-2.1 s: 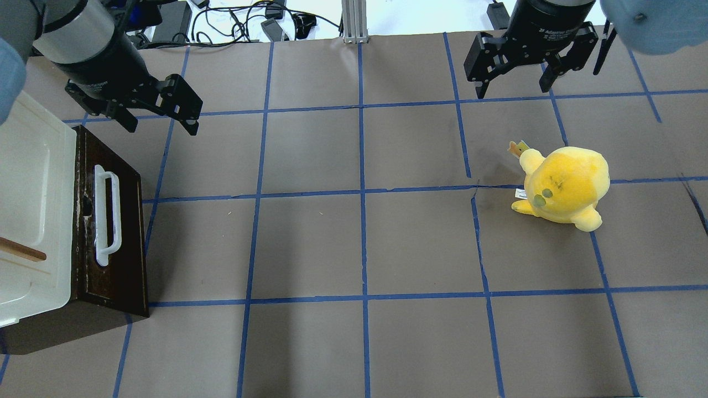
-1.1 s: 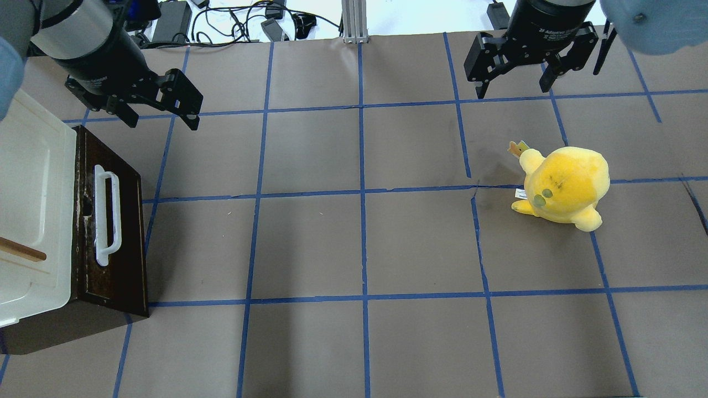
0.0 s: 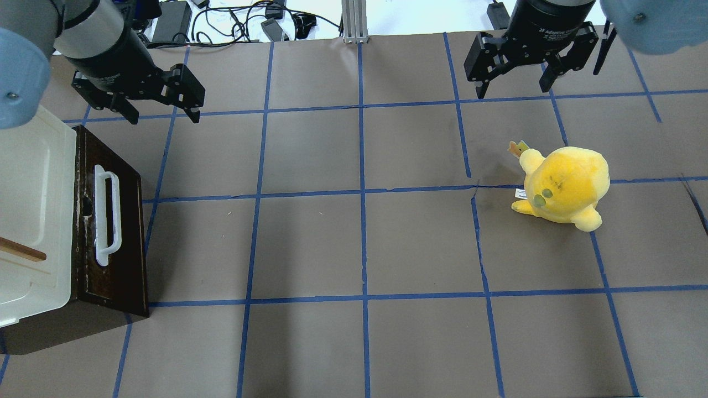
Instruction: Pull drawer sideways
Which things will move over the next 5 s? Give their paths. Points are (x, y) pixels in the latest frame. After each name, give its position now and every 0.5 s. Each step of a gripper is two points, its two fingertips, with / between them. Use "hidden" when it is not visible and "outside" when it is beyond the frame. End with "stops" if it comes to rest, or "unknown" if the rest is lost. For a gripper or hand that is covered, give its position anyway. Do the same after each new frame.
robot's left gripper: (140, 120)/(196, 119) (133, 135)/(188, 133) (137, 151)/(189, 152) (127, 164)/(176, 170) (122, 170)/(168, 177) (115, 176)/(156, 183) (113, 185)/(152, 190) (108, 195)/(147, 198) (110, 200)/(147, 202) stops

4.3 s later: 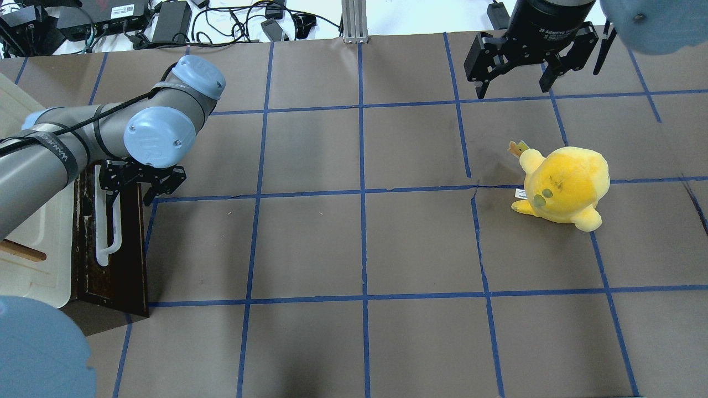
robot's left gripper: (112, 201)/(145, 203) (112, 202)/(143, 204) (110, 204)/(142, 206) (107, 208)/(139, 210) (108, 209)/(137, 210) (111, 209)/(128, 209) stops

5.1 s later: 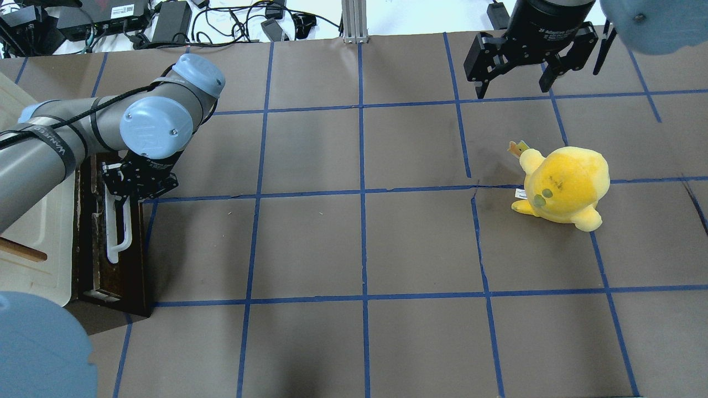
robot's left gripper: (120, 207)/(128, 208) (121, 206)/(130, 206) (122, 205)/(131, 205) (127, 203)/(135, 204) (129, 202)/(138, 202) (126, 199)/(134, 200) (127, 199)/(136, 200) (132, 198)/(141, 199) (131, 197)/(140, 198) (129, 199)/(138, 200) (127, 201)/(136, 203)

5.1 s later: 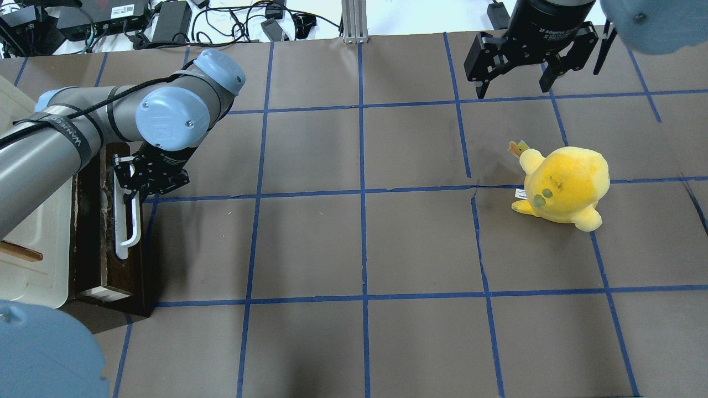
brown drawer with white handle: (86, 221) (85, 222) (89, 221) (94, 220) (99, 219) (107, 218) (115, 215) (122, 213) (127, 211) stops
robot's left gripper: (127, 202)/(136, 204) (125, 204)/(134, 205) (128, 202)/(137, 203) (139, 199)/(147, 200) (145, 197)/(153, 198) (152, 195)/(160, 196) (159, 193)/(167, 194) (166, 189)/(174, 191) (174, 190)/(182, 192) (176, 188)/(183, 190) (169, 183)/(190, 187)

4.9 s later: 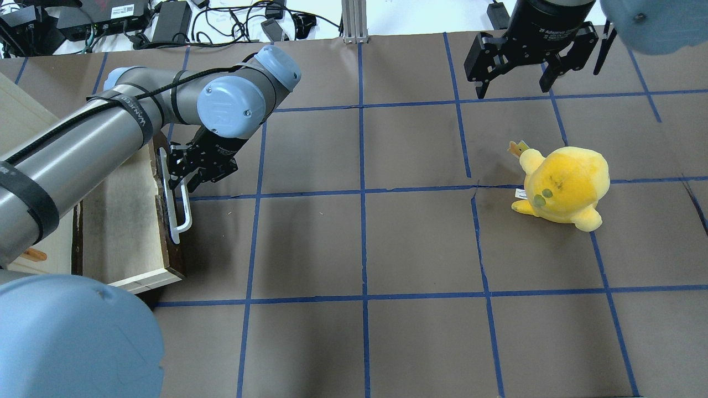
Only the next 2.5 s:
robot's left gripper: (174, 186)/(185, 188) (164, 168)/(207, 174) (170, 147)/(222, 149) (160, 119)/(220, 119) (130, 113)/(192, 113) (127, 132)/(187, 131)

